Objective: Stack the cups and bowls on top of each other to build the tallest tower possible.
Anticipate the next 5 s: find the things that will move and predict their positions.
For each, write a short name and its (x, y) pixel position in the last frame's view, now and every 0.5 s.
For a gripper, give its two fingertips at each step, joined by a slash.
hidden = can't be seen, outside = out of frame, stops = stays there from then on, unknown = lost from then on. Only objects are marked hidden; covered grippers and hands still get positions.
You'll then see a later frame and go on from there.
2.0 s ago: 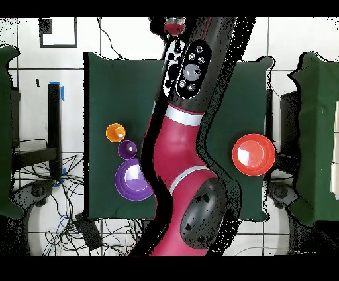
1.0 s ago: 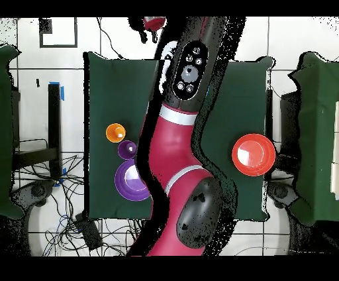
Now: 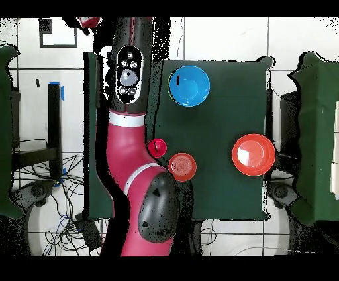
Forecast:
robot gripper: (93, 37)/(101, 33) (54, 54)/(60, 48) (42, 77)/(47, 71) (49, 89)/(54, 83) (63, 97)/(68, 90) (70, 110)/(75, 103) (77, 121)/(81, 114) (86, 131)/(91, 125) (96, 139)/(101, 133) (103, 145)/(108, 138) (111, 149)/(116, 142)

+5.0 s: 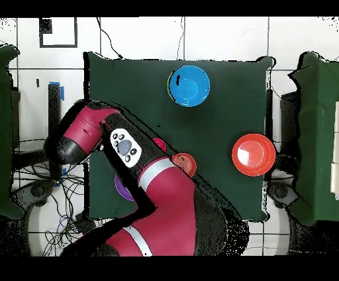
robot gripper: (111, 149)/(116, 142) (120, 151)/(124, 144) (117, 150)/(122, 143) (113, 145)/(118, 138) (110, 139)/(115, 132) (112, 135)/(118, 128) (114, 133)/(120, 127) (116, 133)/(122, 127) (116, 133)/(122, 127) (113, 133)/(119, 126) (109, 131)/(115, 125)

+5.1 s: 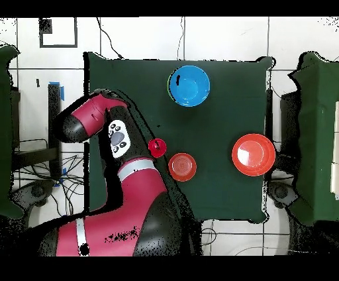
small orange cup: hidden hidden hidden hidden hidden hidden (124, 103) (127, 89) (148, 80) (168, 77) (178, 75)
robot gripper: (109, 131)/(115, 125) (110, 129)/(113, 126) (108, 129)/(111, 126) (110, 125)/(113, 122) (126, 113)/(129, 111) (137, 106)/(141, 103) (125, 105)/(129, 102) (125, 91)/(129, 88) (146, 82)/(150, 79) (166, 78)/(170, 76) (176, 75)/(180, 73)

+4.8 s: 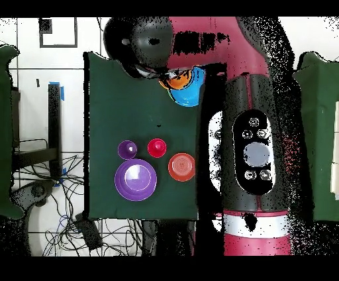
small orange cup: (178, 76) (180, 72) (183, 66) (194, 61) (202, 55) (210, 50) (215, 47) (213, 44) (206, 42) (200, 41) (195, 39)
robot gripper: (176, 76)/(180, 74) (177, 73)/(181, 71) (181, 67)/(184, 65) (192, 61)/(196, 59) (200, 55)/(204, 52) (208, 49)/(211, 47) (213, 46)/(217, 44) (211, 42)/(215, 40) (204, 40)/(208, 38) (199, 39)/(202, 37) (194, 37)/(197, 35)

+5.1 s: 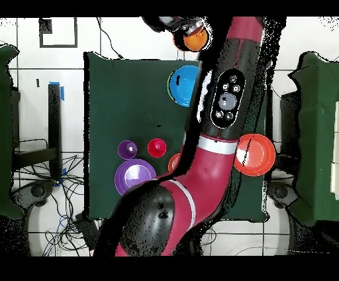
small orange cup: (194, 39) (191, 38) (189, 38) (189, 39) (186, 45) (182, 49) (183, 52) (187, 54) (192, 54) (193, 55) (186, 57)
robot gripper: (193, 37)/(197, 34) (190, 36)/(193, 33) (188, 36)/(192, 33) (188, 37)/(192, 35) (185, 42)/(189, 40) (181, 47)/(185, 45) (182, 50)/(186, 48) (186, 51)/(190, 49) (191, 52)/(194, 50) (192, 53)/(195, 51) (185, 56)/(189, 53)

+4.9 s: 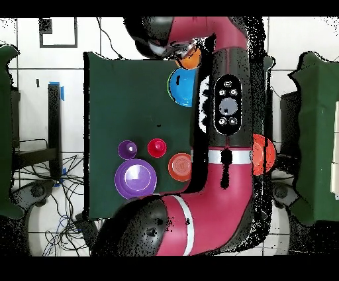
small orange cup: (188, 57) (180, 56) (179, 57) (183, 61) (186, 64) (185, 66) (180, 69) (179, 75) (182, 79) (184, 83) (183, 85)
robot gripper: (187, 56)/(191, 54) (179, 55)/(182, 53) (177, 56)/(181, 54) (181, 60)/(185, 58) (184, 63)/(188, 61) (183, 65)/(187, 63) (178, 68)/(182, 66) (177, 74)/(181, 72) (179, 78)/(183, 76) (180, 83)/(184, 80) (179, 84)/(184, 81)

